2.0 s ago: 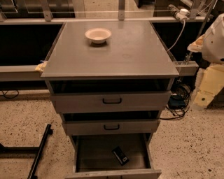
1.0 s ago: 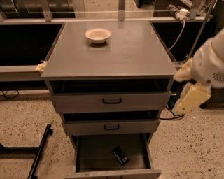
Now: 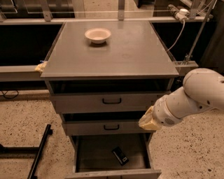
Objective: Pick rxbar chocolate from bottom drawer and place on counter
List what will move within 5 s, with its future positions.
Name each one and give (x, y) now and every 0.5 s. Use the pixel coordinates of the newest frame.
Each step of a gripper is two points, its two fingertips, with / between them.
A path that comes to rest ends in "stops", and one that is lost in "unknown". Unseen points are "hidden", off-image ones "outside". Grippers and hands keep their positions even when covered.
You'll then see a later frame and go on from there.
robot gripper: (139, 122)/(140, 126) (138, 125)/(139, 128) (135, 132)/(136, 135) (126, 129)/(127, 131) (123, 132)/(124, 135) (122, 137)/(123, 140) (123, 144)/(123, 147) (122, 147)/(122, 149) (123, 151)/(124, 153) (124, 152)/(125, 155) (123, 153)/(124, 156)

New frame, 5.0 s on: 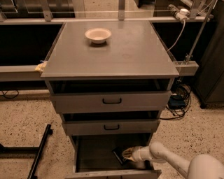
robot gripper: (123, 153)/(124, 156) (120, 152)/(120, 155) (117, 149)/(118, 156) (119, 144)/(118, 163) (121, 144)/(118, 163) (122, 145)/(119, 164) (123, 145)/(119, 164) (124, 146)/(119, 164) (123, 146)/(118, 164) (122, 147)/(118, 165) (122, 148)/(117, 165)

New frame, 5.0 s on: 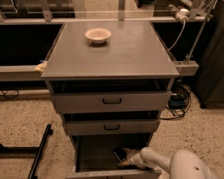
black rxbar chocolate bar: (120, 156) (120, 155) (120, 155) (121, 154) (122, 155) (124, 156) (124, 156) (124, 153) (127, 151) (129, 148) (131, 146)
robot gripper: (122, 148)/(117, 165) (122, 149)/(118, 164) (122, 151)/(118, 162) (122, 150)/(120, 160) (123, 151)/(122, 161) (125, 151)/(124, 161) (125, 150)/(125, 161) (124, 148)/(125, 159) (126, 146)/(128, 158) (129, 143)/(131, 155) (131, 141)/(133, 153)

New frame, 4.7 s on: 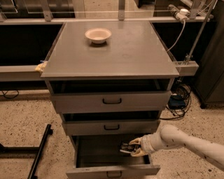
black rxbar chocolate bar: (129, 149) (132, 145) (135, 138) (139, 123) (143, 100) (143, 80) (143, 76) (138, 70) (131, 64) (125, 60) (123, 61)
robot gripper: (129, 143)/(131, 155) (132, 140)/(134, 153) (135, 132)/(138, 145) (140, 116)/(142, 131) (144, 92)/(147, 108) (144, 71)/(146, 90) (144, 66)/(146, 86) (138, 60)/(141, 78) (131, 55)/(133, 71) (126, 52)/(127, 66) (124, 53)/(125, 67)

